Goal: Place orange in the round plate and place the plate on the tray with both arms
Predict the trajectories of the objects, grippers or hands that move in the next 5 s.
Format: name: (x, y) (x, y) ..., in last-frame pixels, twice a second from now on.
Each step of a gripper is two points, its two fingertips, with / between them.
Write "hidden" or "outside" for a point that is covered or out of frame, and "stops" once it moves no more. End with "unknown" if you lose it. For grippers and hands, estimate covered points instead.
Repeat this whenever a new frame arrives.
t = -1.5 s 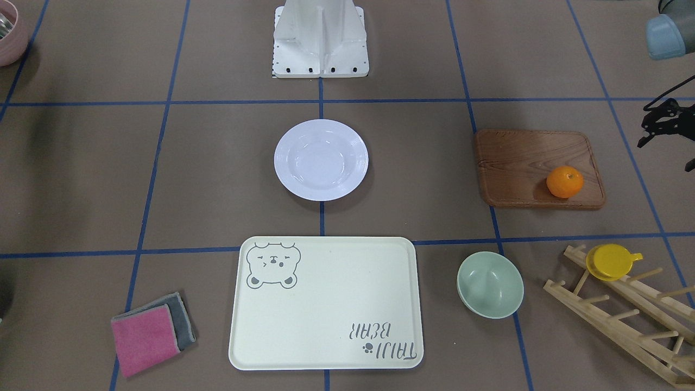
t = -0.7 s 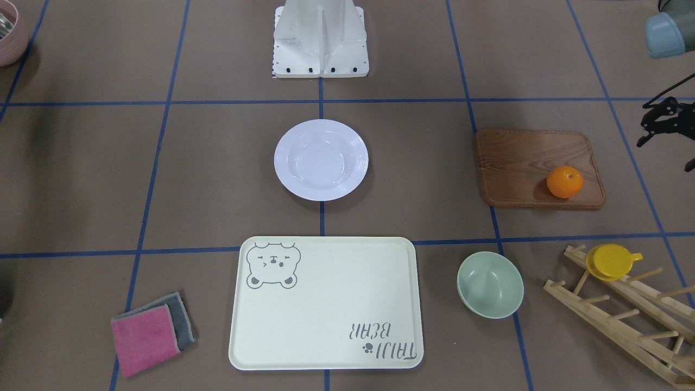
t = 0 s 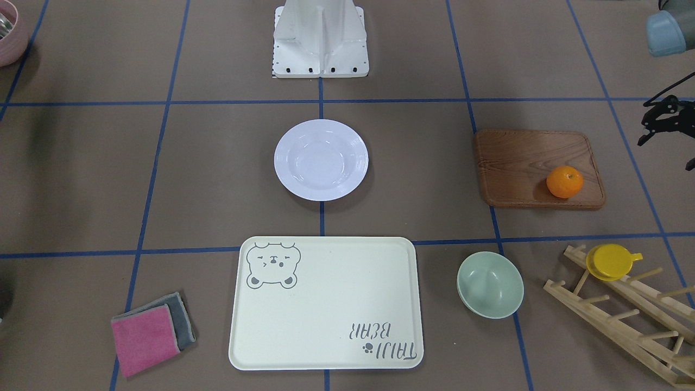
orange: (565, 181) (565, 181) (565, 181) (565, 181) (565, 181) (565, 181) (565, 181) (564, 182) (560, 185) (525, 185) (443, 181)
robot's left gripper: (686, 167)/(642, 144) (687, 159)/(642, 139) (684, 156)/(638, 138) (682, 159)/(636, 141) (651, 164)/(609, 144) (616, 178)/(579, 158) (590, 189)/(557, 169) (583, 194)/(550, 174) (581, 197)/(550, 178) (548, 202)/(520, 186) (462, 195)/(433, 181)

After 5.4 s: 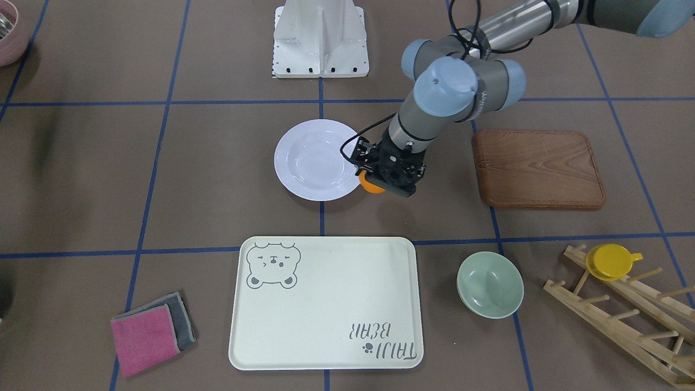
orange: (375, 178) (343, 166) (322, 159) stops
robot's left gripper: (388, 186)/(359, 173) (342, 171)/(314, 160) (337, 166)/(309, 156) (337, 167)/(310, 157) (339, 169)/(307, 157) (347, 173)/(312, 160) (416, 179)/(379, 163) (458, 195)/(420, 177) (470, 204)/(431, 186) (478, 208)/(439, 191) (483, 208)/(444, 192)
robot's right gripper: outside outside outside outside outside (18, 159)/outside (113, 137)/(74, 164) (235, 131)/(198, 151) (272, 134)/(243, 150) (281, 138)/(259, 150) (288, 140)/(269, 147)

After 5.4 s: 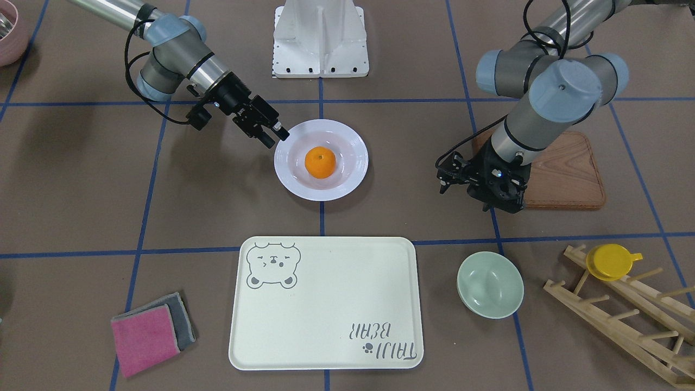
orange: (320, 163) (320, 163) (320, 163) (321, 165) (323, 170) (325, 184) (327, 224) (329, 264) (333, 299) (337, 318) (338, 317)
white round plate: (321, 160) (321, 160) (321, 160) (322, 160) (323, 160) (325, 171) (328, 210) (332, 250) (337, 285) (341, 304) (342, 305)
robot's left gripper: (482, 208)/(444, 191) (482, 207)/(443, 190) (483, 207)/(444, 190) (483, 206)/(444, 190) (483, 206)/(444, 190) (482, 206)/(443, 190) (482, 206)/(443, 189) (486, 199)/(447, 182) (491, 187)/(452, 169) stops
robot's right gripper: (287, 138)/(273, 146) (281, 138)/(270, 146) (282, 143)/(272, 150) (290, 151)/(283, 156) (289, 154)/(288, 155) (290, 152)/(290, 152) (292, 154)/(291, 155) (295, 211)/(295, 211) (304, 265)/(304, 264) (310, 280)/(309, 279) (311, 264)/(305, 260)

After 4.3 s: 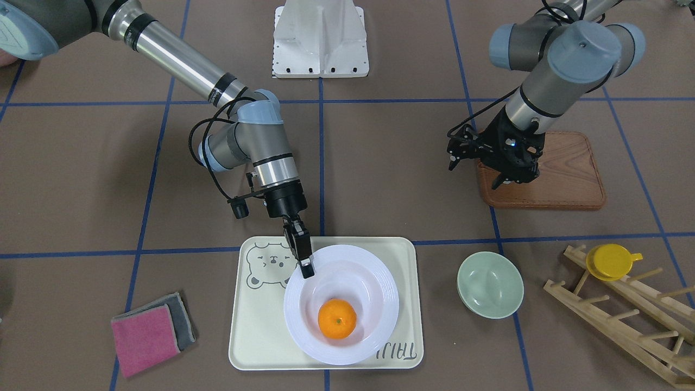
robot's left gripper: (491, 186)/(452, 168) (491, 186)/(452, 169) (490, 187)/(451, 170) (497, 191)/(457, 174) (553, 204)/(511, 183) (613, 210)/(570, 186) (671, 208)/(627, 182) outside/(668, 180) outside/(690, 150) outside/(689, 138) outside/(687, 147)
robot's right gripper: (309, 276)/(308, 276) (312, 280)/(309, 277) (300, 218)/(293, 217) (277, 164)/(258, 174) (177, 176)/(145, 195) (73, 188)/(30, 214) outside outside outside outside outside

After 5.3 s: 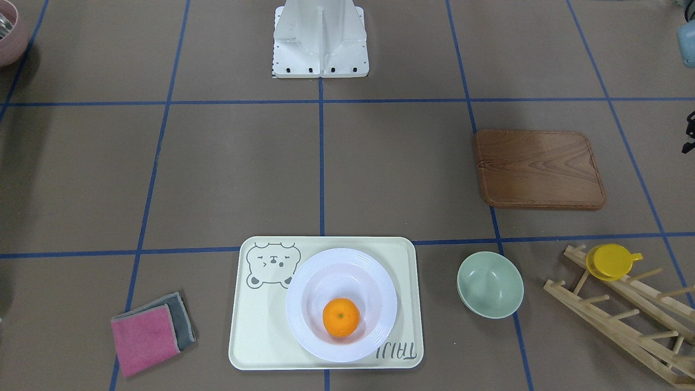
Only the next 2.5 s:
robot's left gripper: outside/(687, 151) outside/(687, 161) outside/(687, 169) outside/(686, 171) outside/(685, 178) outside/(685, 181)

